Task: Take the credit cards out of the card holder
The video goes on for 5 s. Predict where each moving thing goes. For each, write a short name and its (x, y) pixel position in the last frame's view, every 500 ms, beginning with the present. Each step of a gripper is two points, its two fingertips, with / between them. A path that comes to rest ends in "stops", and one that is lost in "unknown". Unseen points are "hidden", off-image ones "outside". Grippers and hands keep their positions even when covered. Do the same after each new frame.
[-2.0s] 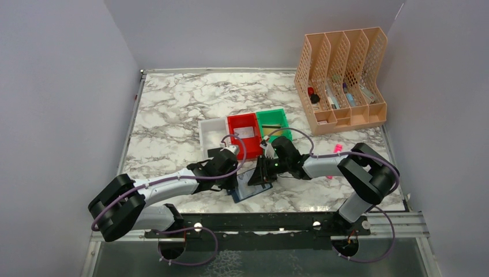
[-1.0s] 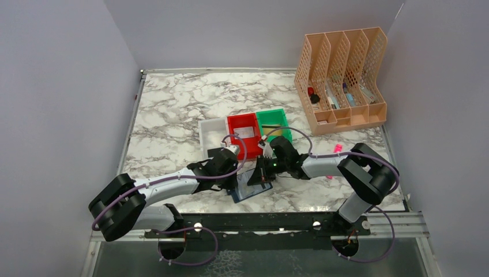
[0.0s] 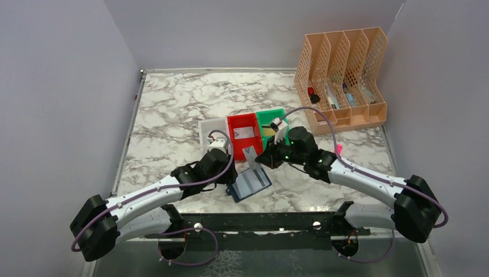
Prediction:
grey credit card: (251, 157) (244, 138) hidden hidden hidden hidden hidden hidden (244, 133) stops
robot's left gripper: (225, 172)/(237, 174) (207, 167)/(228, 165) (193, 169)/(215, 163) (192, 167)/(213, 161) (192, 166)/(213, 160) (191, 167)/(212, 160) (193, 168)/(214, 162) (220, 164)/(238, 164) (240, 172)/(251, 172) (243, 177)/(251, 177) (246, 182)/(252, 181)
robot's right gripper: (256, 159)/(256, 159) (247, 138)/(247, 138) (242, 132)/(242, 132) (246, 128)/(246, 128) (243, 130)/(243, 130) (244, 133)/(244, 131) (245, 134)/(248, 122) (255, 174)/(271, 163) (262, 181)/(267, 180) (258, 180)/(262, 179) (258, 179)/(262, 178)

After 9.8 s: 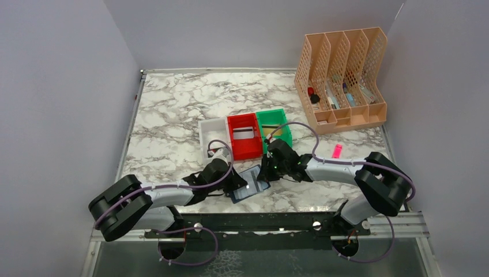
grey credit card with black stripe: (250, 182) (248, 183) (248, 183) (244, 182) (240, 179) (234, 175) (234, 166) (238, 156) (243, 157) (248, 162) (249, 164)
robot's left gripper: (246, 182)/(246, 182) (242, 184)/(243, 183) (245, 184)/(246, 184) (242, 183)/(242, 183) (237, 178)/(237, 178) (232, 174)/(232, 174) (232, 167)/(232, 167) (237, 158)/(237, 158) (242, 161)/(242, 161) (244, 162)/(244, 162) (245, 164)/(245, 164)
robot's right gripper: (258, 178)/(260, 178) (257, 178)/(258, 178) (256, 179)/(258, 179) (256, 179)/(258, 178) (256, 177)/(262, 176) (252, 182)/(257, 181) (256, 170)/(264, 167) (257, 166)/(273, 162) (255, 163)/(265, 158) (253, 171)/(256, 169) (252, 169)/(254, 167)

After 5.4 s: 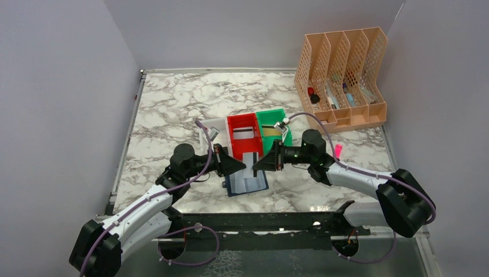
grey credit card with black stripe: (250, 165) (250, 164) (252, 164) (255, 155) (252, 140) hidden hidden hidden hidden hidden hidden
robot's left gripper: (246, 164)/(246, 164) (246, 164)/(246, 164) (239, 161)/(248, 163) (219, 153)/(235, 154) (200, 155)/(219, 151) (196, 156)/(215, 151) (194, 157)/(213, 151) stops
robot's right gripper: (253, 167)/(254, 166) (255, 166)/(255, 165) (257, 165)/(257, 165) (260, 157)/(260, 157) (257, 142)/(257, 142) (245, 135)/(245, 135) (244, 127)/(244, 127) (244, 126)/(244, 126) (244, 128)/(244, 128) (245, 131)/(245, 129) (241, 136)/(246, 121)

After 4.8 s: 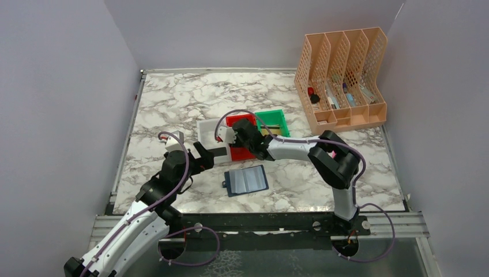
robot's left gripper: (193, 159)/(212, 153) (196, 160)/(215, 155) (223, 159)/(237, 160) (236, 173)/(247, 175) (234, 179)/(241, 181) (233, 180)/(240, 181) (233, 179)/(239, 180) stops
robot's right gripper: (244, 136)/(246, 127) (245, 135)/(262, 119) (259, 176)/(271, 173) (257, 183)/(263, 182) (257, 183)/(261, 183) (253, 184)/(256, 183) (247, 185)/(251, 185) (244, 182)/(248, 182) (254, 178)/(259, 177) stops

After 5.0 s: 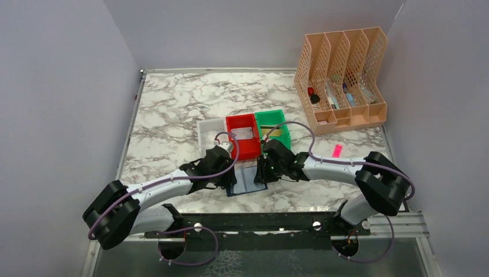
robot's left gripper: (231, 180)/(236, 181) (231, 180)/(236, 181) (231, 180)/(236, 181) (231, 180)/(236, 181) (231, 180)/(236, 181) (231, 180)/(236, 181) (231, 180)/(236, 180) (231, 179)/(236, 180) (231, 179)/(236, 179) (221, 171)/(231, 171) (215, 170)/(225, 168)
robot's right gripper: (255, 181)/(259, 181) (256, 180)/(256, 180) (254, 176)/(254, 176) (257, 175)/(259, 175) (257, 180)/(260, 179) (256, 181)/(260, 180) (254, 180)/(258, 179) (256, 178)/(256, 178) (251, 178)/(251, 178) (239, 182)/(240, 182) (229, 190)/(235, 186)

